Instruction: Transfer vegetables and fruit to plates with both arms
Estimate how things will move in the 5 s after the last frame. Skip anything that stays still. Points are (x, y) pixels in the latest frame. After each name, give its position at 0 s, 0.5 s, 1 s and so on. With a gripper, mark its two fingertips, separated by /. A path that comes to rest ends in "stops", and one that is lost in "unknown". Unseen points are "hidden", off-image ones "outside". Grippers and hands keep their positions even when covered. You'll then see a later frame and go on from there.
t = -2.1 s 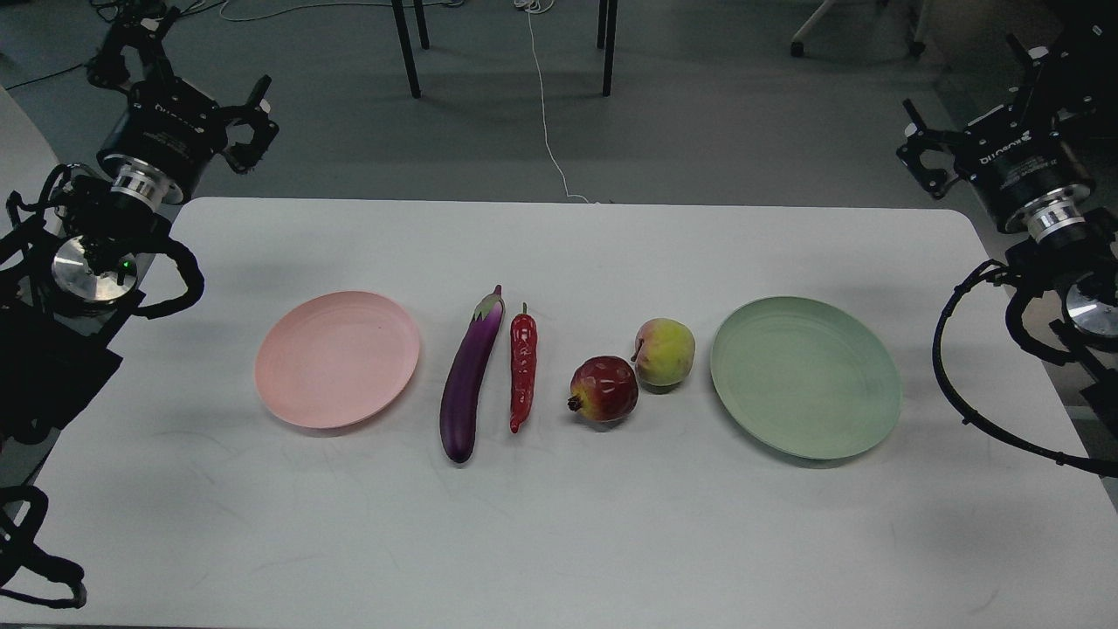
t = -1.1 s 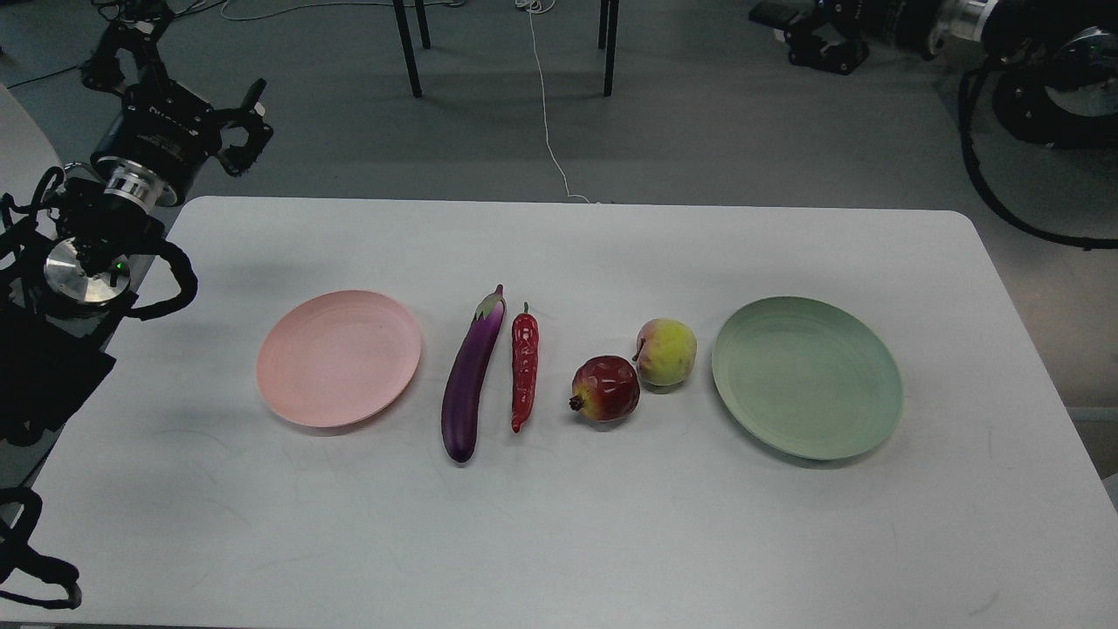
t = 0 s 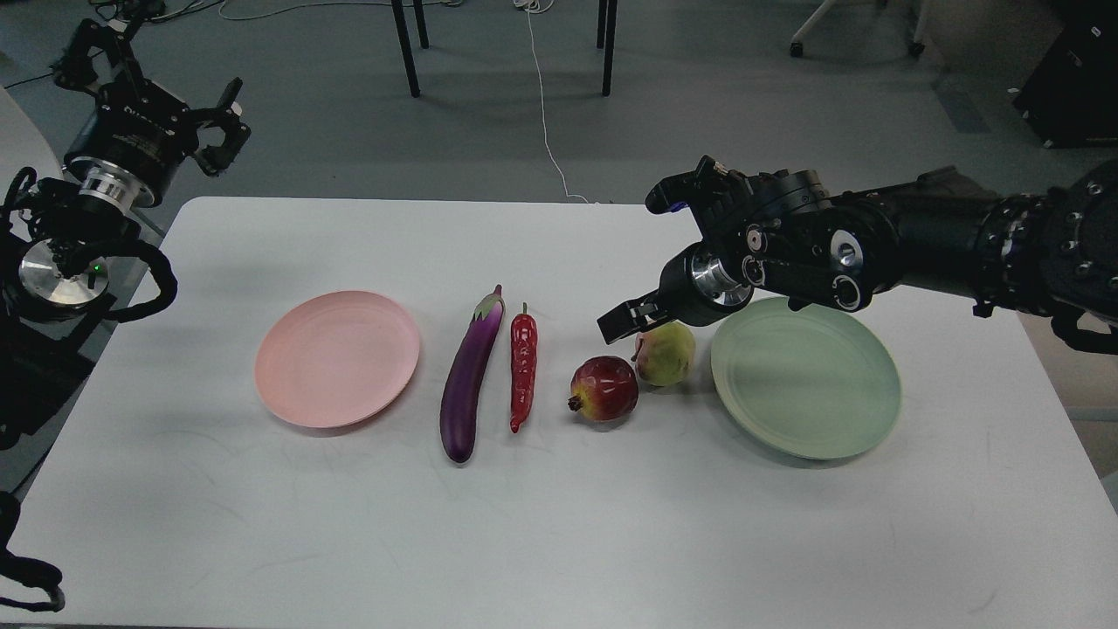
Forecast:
yellow-green peach: (664, 353) (665, 359) (662, 376) (678, 370) (772, 325) (847, 364) (831, 357) stops
robot's right gripper: (607, 335)/(666, 317) (621, 349)/(678, 327) (634, 360)/(688, 335) (654, 363)/(678, 351) (734, 286)/(761, 281) (822, 347)/(862, 346) (782, 294)/(844, 298) (627, 325)/(685, 315) (553, 356)/(610, 341) (550, 382)/(605, 357) (575, 411)/(614, 389)

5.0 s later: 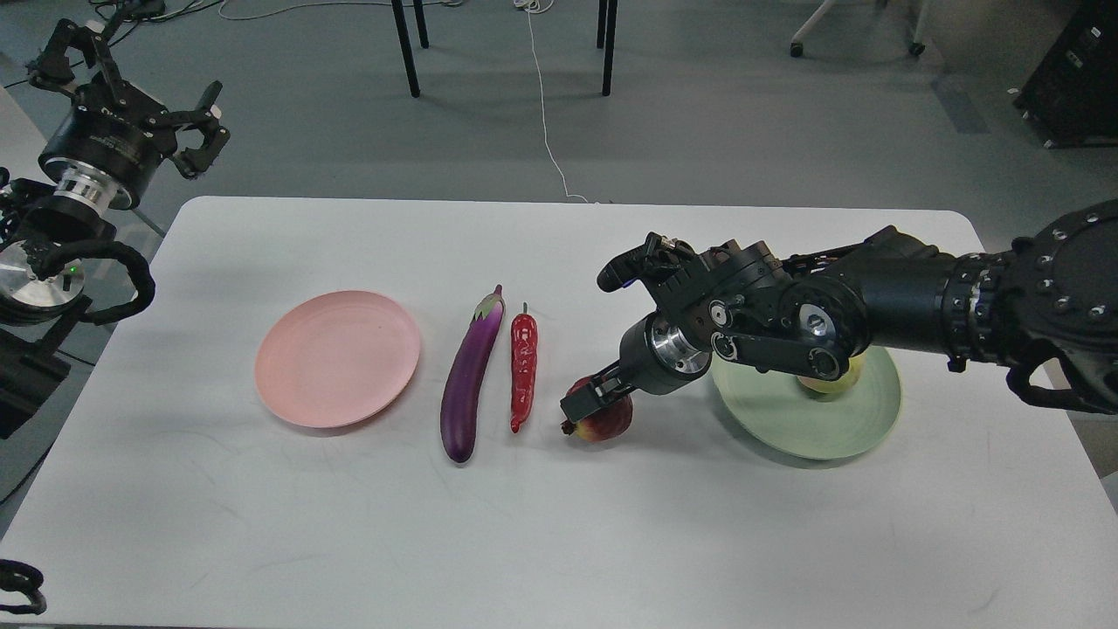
dark red pomegranate: (599, 407) (606, 357) (689, 361) (753, 367) stops
robot's left gripper: (125, 18)/(215, 81) (123, 16)/(214, 79) (120, 12)/(210, 75) (119, 15)/(209, 78) (121, 10)/(211, 74) outside/(308, 84) (503, 226)/(455, 235) (529, 331)/(480, 292) (506, 347)/(461, 317) (492, 360)/(450, 333) (499, 373)/(481, 360)
robot's right gripper: (571, 410)/(613, 386) (583, 359)/(616, 341) (724, 328)/(759, 320) (721, 367)/(769, 354) (726, 348)/(782, 336) (748, 135)/(798, 163) outside/(862, 84) (1091, 57)/(1006, 132) (1115, 140)/(1032, 205) (1098, 127)/(1014, 194) (1098, 127)/(1014, 194)

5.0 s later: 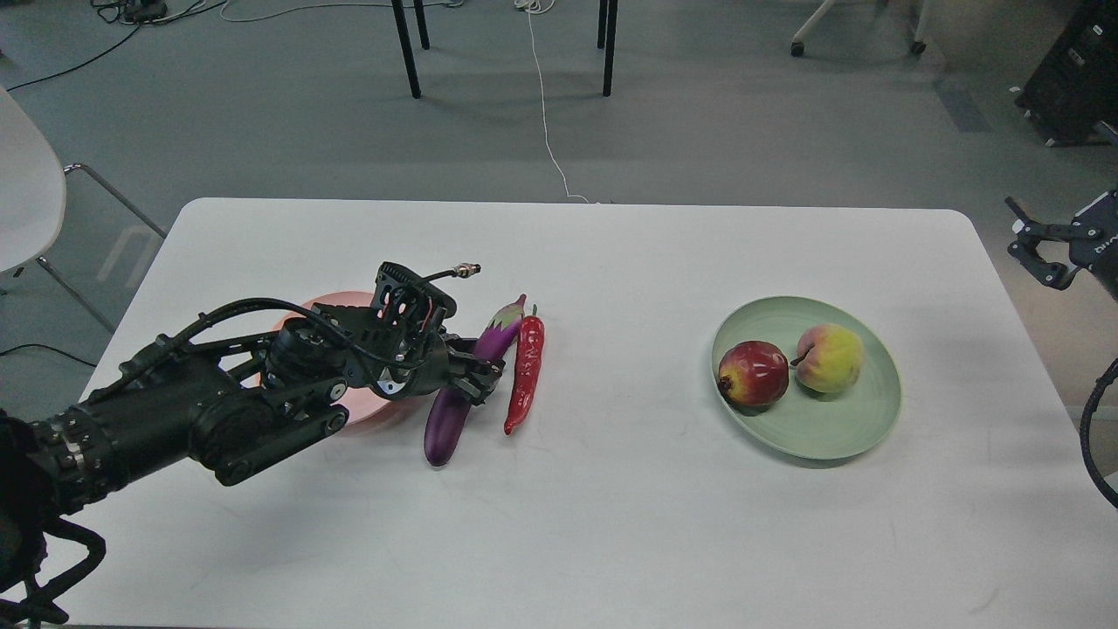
purple eggplant: (468, 381) (433, 365) (372, 364) (310, 363) (299, 360) stops
red chili pepper: (526, 370) (526, 370) (526, 370) (526, 370) (526, 370) (526, 370) (526, 370) (528, 361) (494, 313) (432, 337) (380, 356)
robot's left gripper: (498, 373)/(480, 360) (462, 273)/(444, 261) (353, 326)/(332, 314) (352, 352)/(300, 326) (422, 276)/(370, 245) (552, 385)/(514, 338) (532, 404)/(501, 364) (515, 397)/(503, 382) (479, 337)/(468, 324) (357, 360)/(340, 344) (376, 387)/(333, 346)
robot's right gripper: (1098, 127)/(1014, 194) (1103, 119)/(1018, 187) (1102, 116)/(1017, 184) (1105, 114)/(1020, 183) (1109, 110)/(1023, 179) outside/(1046, 177) outside/(1045, 175) stops

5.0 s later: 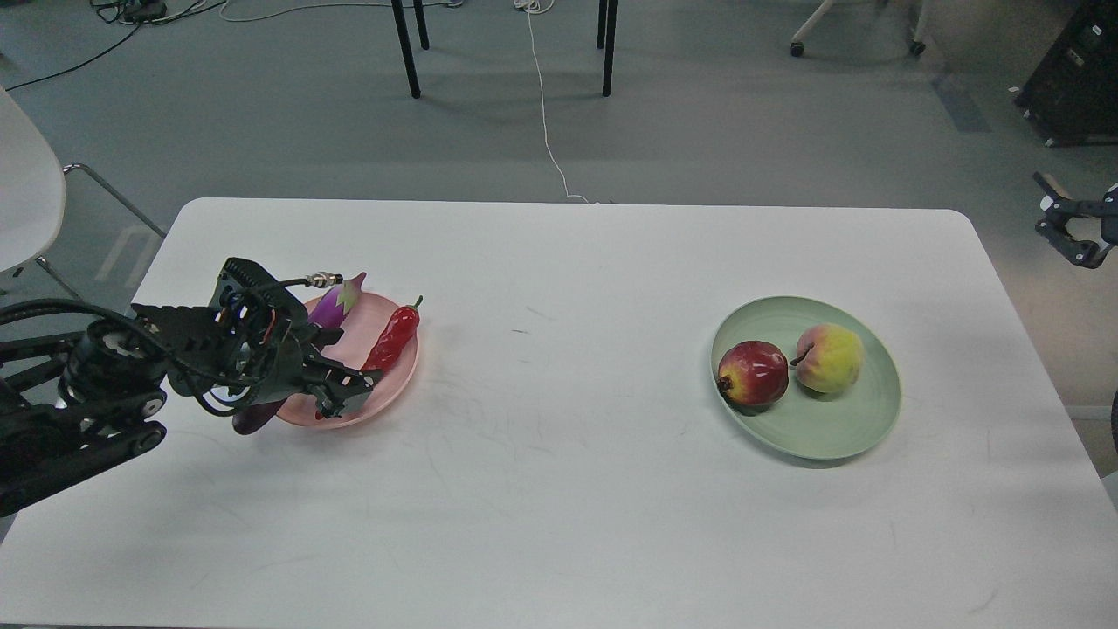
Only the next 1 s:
robot's left gripper: (375, 386)/(331, 345) (383, 113)/(353, 160) (339, 12)/(391, 92)
robot's right gripper: outside/(1043, 169) outside/(1079, 143) (1112, 63)/(1015, 126)

